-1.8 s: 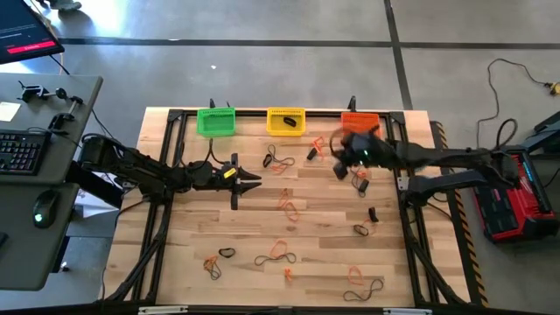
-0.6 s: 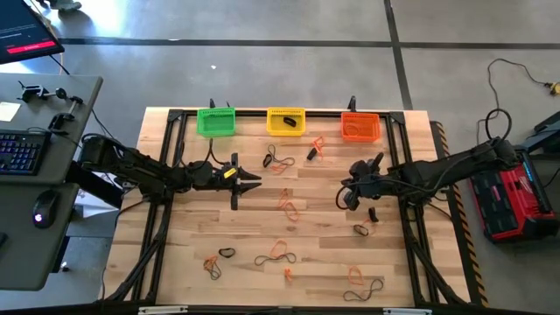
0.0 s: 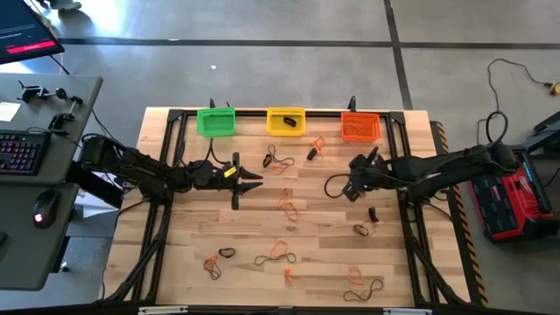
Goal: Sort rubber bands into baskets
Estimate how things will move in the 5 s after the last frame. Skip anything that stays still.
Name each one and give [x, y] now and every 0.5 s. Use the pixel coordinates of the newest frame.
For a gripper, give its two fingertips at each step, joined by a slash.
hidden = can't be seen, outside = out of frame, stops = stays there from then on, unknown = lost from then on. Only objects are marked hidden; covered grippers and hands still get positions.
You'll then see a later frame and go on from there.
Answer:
thin black rubber band: [358, 183] [358, 183] [358, 183] [355, 183] [352, 182] hidden hidden [303, 196] [294, 187] [283, 176] [272, 165]
robot's left gripper: [263, 178]/[263, 183] [263, 179]/[263, 184] [263, 179]/[263, 184] [263, 179]/[263, 183] [263, 179]/[263, 184] [276, 182]/[276, 189] [294, 183]/[294, 193] [302, 187]/[301, 197] [301, 191]/[301, 196] [296, 185]/[296, 185] [275, 152]/[275, 152]
robot's right gripper: [349, 177]/[351, 175] [353, 180]/[358, 177] [355, 184]/[359, 181] [355, 184]/[356, 183] [333, 181]/[333, 181] [312, 188]/[312, 188] [307, 193]/[307, 193] [305, 195]/[305, 195] [303, 195]/[303, 195] [303, 199]/[304, 195] [304, 198]/[306, 190]

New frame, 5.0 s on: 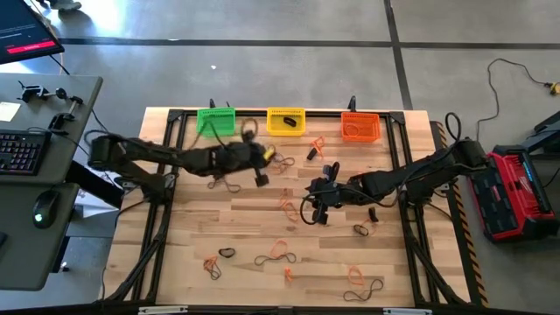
thin black rubber band: [272, 165] [242, 141] hidden hidden hidden hidden hidden [217, 124] stops
robot's left gripper: [275, 152]/[275, 152] [236, 119]/[236, 119] [213, 104]/[213, 104] [214, 111]/[214, 111] [216, 118]/[216, 118] [215, 120]/[216, 121] [224, 126]/[224, 126] [227, 117]/[227, 117] [235, 126]/[235, 126] [237, 150]/[237, 150] [236, 186]/[236, 186]
robot's right gripper: [304, 198]/[306, 190] [304, 198]/[306, 190] [304, 198]/[306, 190] [304, 198]/[306, 190] [304, 198]/[306, 190] [304, 198]/[306, 190] [305, 198]/[307, 190] [304, 189]/[307, 181] [290, 189]/[290, 188] [281, 188]/[281, 188] [274, 190]/[274, 190]

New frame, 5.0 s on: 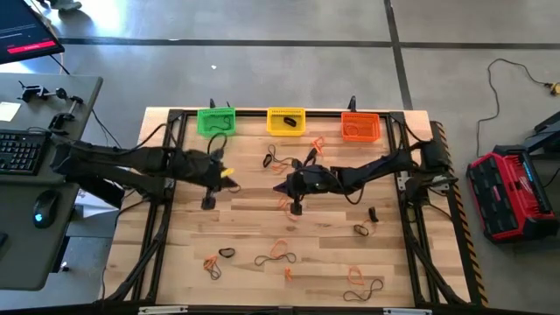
wide black rubber band: [227, 252] [227, 252] [227, 252] [227, 252] [227, 252] [237, 238] [255, 214] [268, 200] [273, 190] [276, 185] [275, 185]
robot's left gripper: [236, 186]/[236, 186] [227, 219]/[227, 219] [219, 240]/[218, 245] [222, 245]/[220, 256] [224, 248]/[222, 252] [225, 238]/[225, 238] [249, 213]/[249, 213] [263, 198]/[263, 198] [268, 192]/[268, 192] [271, 188]/[271, 188] [270, 186]/[270, 186]
robot's right gripper: [274, 190]/[274, 190] [281, 194]/[281, 194] [281, 197]/[281, 197] [281, 197]/[281, 197] [281, 197]/[281, 197] [282, 198]/[282, 198] [281, 199]/[281, 196] [278, 202]/[278, 194] [279, 202]/[279, 194] [274, 195]/[275, 187] [274, 190]/[276, 183]

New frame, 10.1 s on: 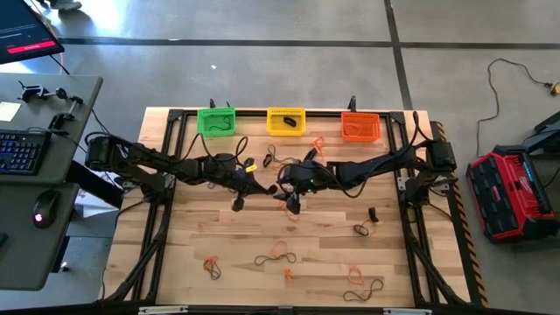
wide black rubber band: [272, 190] [272, 189] [272, 187] [271, 178] [276, 157] [286, 124] [285, 119] hidden hidden hidden hidden
robot's left gripper: [267, 192]/[267, 192] [267, 192]/[267, 192] [266, 190]/[266, 192] [268, 179]/[267, 187] [262, 170]/[262, 178] stops
robot's right gripper: [274, 196]/[277, 183] [275, 191]/[276, 187] [275, 188]/[275, 188] [278, 178]/[278, 178] [282, 157]/[282, 157] [292, 122]/[292, 122] [290, 119]/[290, 119] [292, 121]/[292, 121] [290, 116]/[290, 116] [284, 123]/[284, 123] [283, 126]/[285, 125]

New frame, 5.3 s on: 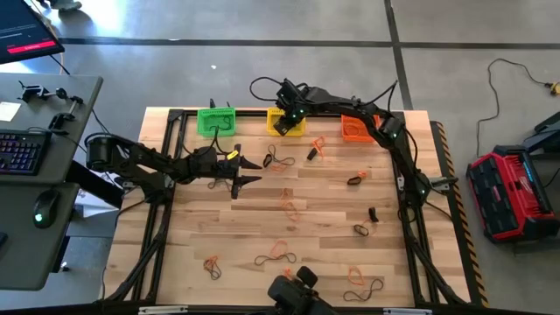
robot's right gripper: [283, 126]/[288, 120] [291, 129]/[293, 126] [287, 134]/[287, 134] [310, 154]/[310, 154] [317, 196]/[317, 196] [339, 237]/[339, 235] [354, 266]/[356, 258] [354, 273]/[356, 266] [351, 269]/[351, 269] [342, 232]/[342, 232] [340, 169]/[340, 169]

